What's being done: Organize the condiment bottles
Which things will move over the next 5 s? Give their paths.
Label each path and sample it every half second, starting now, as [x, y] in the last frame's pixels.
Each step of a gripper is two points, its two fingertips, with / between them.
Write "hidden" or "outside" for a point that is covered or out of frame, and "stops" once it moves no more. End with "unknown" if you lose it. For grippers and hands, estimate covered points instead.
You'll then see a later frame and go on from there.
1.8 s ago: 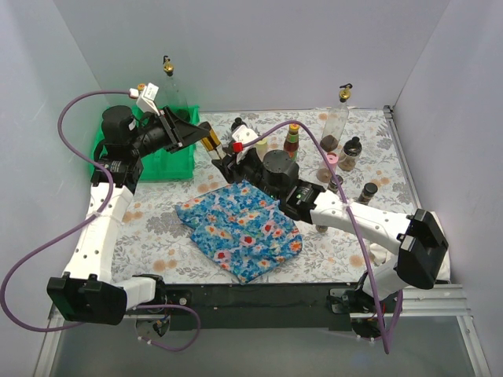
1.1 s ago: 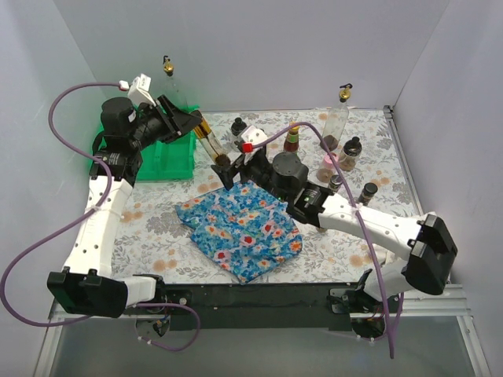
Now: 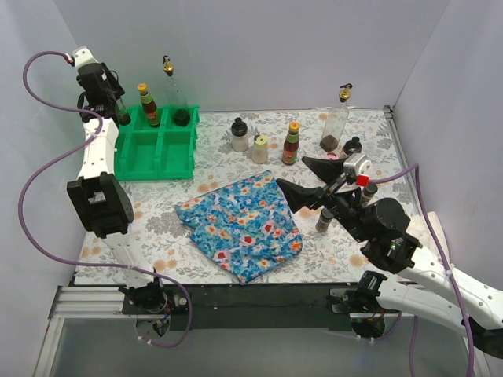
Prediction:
robot's left gripper: [105, 88]/[112, 83] [99, 90]/[106, 86] [110, 100]/[117, 96] [112, 103]/[119, 100] [108, 106]/[125, 97] [98, 106]/[117, 91] [145, 113]/[165, 99] [222, 136]/[242, 135] [196, 171]/[219, 173] [184, 185]/[208, 187] [184, 183]/[208, 186]
robot's right gripper: [279, 178]/[303, 158] [273, 178]/[297, 159] [267, 180]/[291, 161] [268, 179]/[292, 160] [268, 178]/[293, 159] [275, 175]/[301, 159] [298, 184]/[321, 177] [306, 198]/[328, 196] [297, 134]/[320, 134] [283, 130]/[302, 127] [284, 127]/[300, 124]

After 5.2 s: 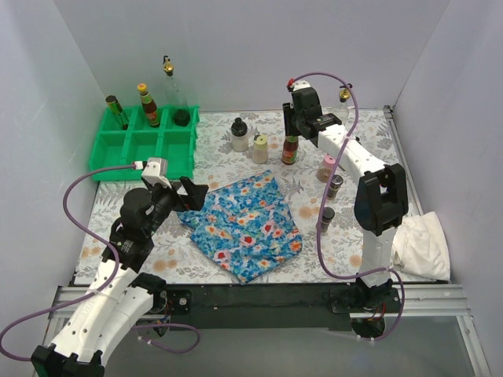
red sauce bottle with yellow cap: [291, 144] [295, 144] [224, 177] [175, 228] [169, 238] [169, 238] [169, 238] [169, 238] [168, 238] [164, 214] [160, 154]
robot's left gripper: [184, 183]/[208, 186] [183, 177]/[207, 172] [144, 155]/[164, 144] [89, 174]/[99, 161] [103, 181]/[119, 164] [110, 189]/[129, 170] [136, 206]/[159, 185] [154, 230]/[168, 216] [160, 239]/[170, 230] [157, 225]/[166, 219] [152, 148]/[162, 144]
robot's right gripper: [287, 127]/[298, 126] [290, 127]/[301, 125] [218, 162]/[229, 156] [165, 220]/[174, 211] [156, 233]/[164, 223] [151, 234]/[169, 212] [200, 237]/[220, 213] [229, 231]/[250, 212] [238, 231]/[259, 213] [241, 232]/[262, 216] [253, 229]/[274, 213]

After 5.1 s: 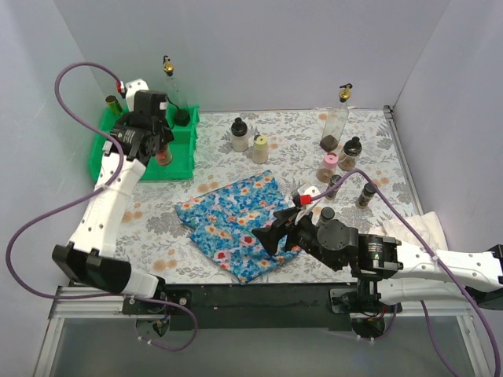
red sauce bottle with yellow cap: [160, 145] [153, 125] [147, 107] [146, 108] [148, 112] stops
robot's left gripper: [150, 138]/[161, 133] [136, 107]/[144, 103] [138, 99]/[146, 95] [138, 96]/[145, 92] [143, 108]/[151, 104] [142, 110]/[154, 105] [137, 109]/[159, 98] [154, 119]/[176, 106] [190, 179]/[207, 176] [191, 192]/[208, 188] [191, 190]/[208, 187]
robot's right gripper: [254, 229]/[275, 213] [260, 224]/[283, 207] [260, 218]/[285, 201] [260, 215]/[285, 197] [259, 217]/[284, 198] [263, 216]/[289, 197] [267, 215]/[293, 199] [271, 203]/[300, 196] [306, 144]/[337, 146] [331, 108]/[360, 111] [333, 97]/[356, 99]

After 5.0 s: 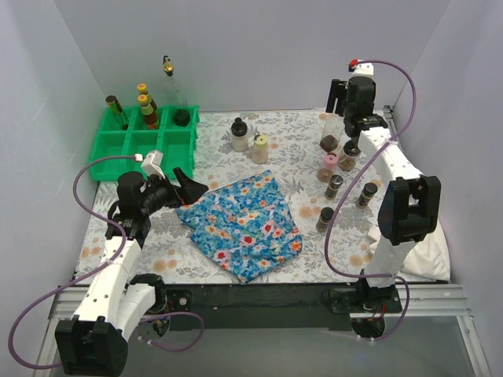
square glass bottle with gold spout: [336, 123] [336, 123] [326, 121] [300, 126] [273, 171] [299, 178] [307, 189] stops
robot's left gripper: [191, 191]/[208, 187] [191, 192]/[208, 188] [189, 183]/[205, 175] [175, 160]/[189, 145] [166, 172]/[182, 156] [194, 185]/[211, 173] [210, 187]/[228, 178] [233, 186]/[254, 181] [278, 191]/[302, 199] [300, 185]/[324, 194] [305, 178]/[330, 188]
robot's right gripper: [334, 98]/[357, 101] [335, 91]/[350, 92] [326, 91]/[337, 90] [301, 88]/[312, 84] [264, 144]/[275, 136] [290, 155]/[301, 149] [301, 164]/[313, 159] [302, 160]/[331, 152] [326, 144]/[359, 140] [346, 137]/[379, 134] [347, 146]/[378, 141]

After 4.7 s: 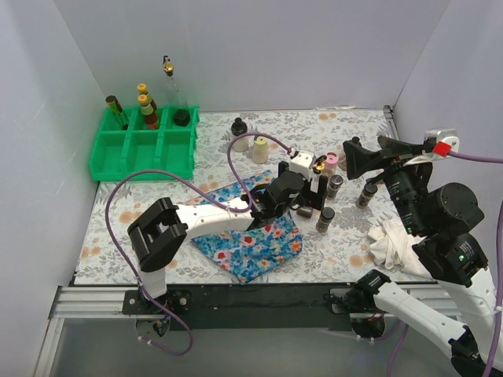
square glass bottle with gold spout: [310, 191] [310, 191] [310, 191] [299, 181] [245, 140] [193, 127] [174, 112] [172, 99] [173, 97] [175, 102] [176, 104]
robot's left gripper: [303, 182]/[328, 192] [307, 177]/[329, 187] [311, 180]/[325, 187] [298, 172]/[314, 179] [242, 130]/[259, 132] [174, 115]/[191, 113] [163, 101]/[178, 98] [163, 92]/[177, 90] [165, 88]/[179, 86] [170, 102]/[183, 100] [164, 96]/[187, 92]
robot's right gripper: [347, 141]/[379, 137] [344, 148]/[375, 143] [342, 151]/[373, 146] [340, 153]/[370, 148] [333, 159]/[362, 154] [314, 168]/[341, 159] [305, 170]/[331, 160] [301, 172]/[326, 162] stops

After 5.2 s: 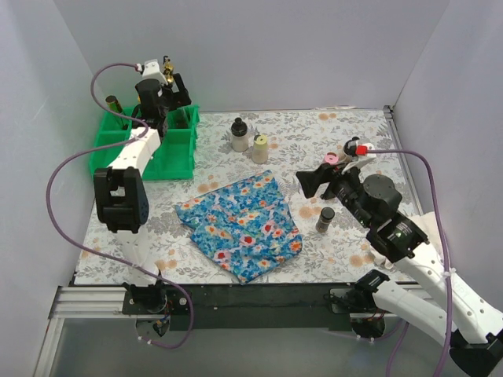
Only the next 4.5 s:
robot's left gripper: [163, 95]/[187, 89] [179, 134]/[200, 126] [192, 174]/[211, 175] [254, 185]/[273, 194] [308, 201]/[327, 216] [322, 207]/[338, 223] [325, 209]/[332, 216] [289, 161]/[300, 165] [130, 121]/[140, 115] [102, 126]/[110, 119]
robot's right gripper: [299, 171]/[323, 166] [318, 195]/[344, 198] [318, 208]/[344, 212] [323, 167]/[348, 169] [359, 165]/[377, 163] [367, 171]/[385, 169] [365, 175]/[384, 174] [353, 179]/[372, 178] [332, 186]/[351, 185] [322, 187]/[341, 182]

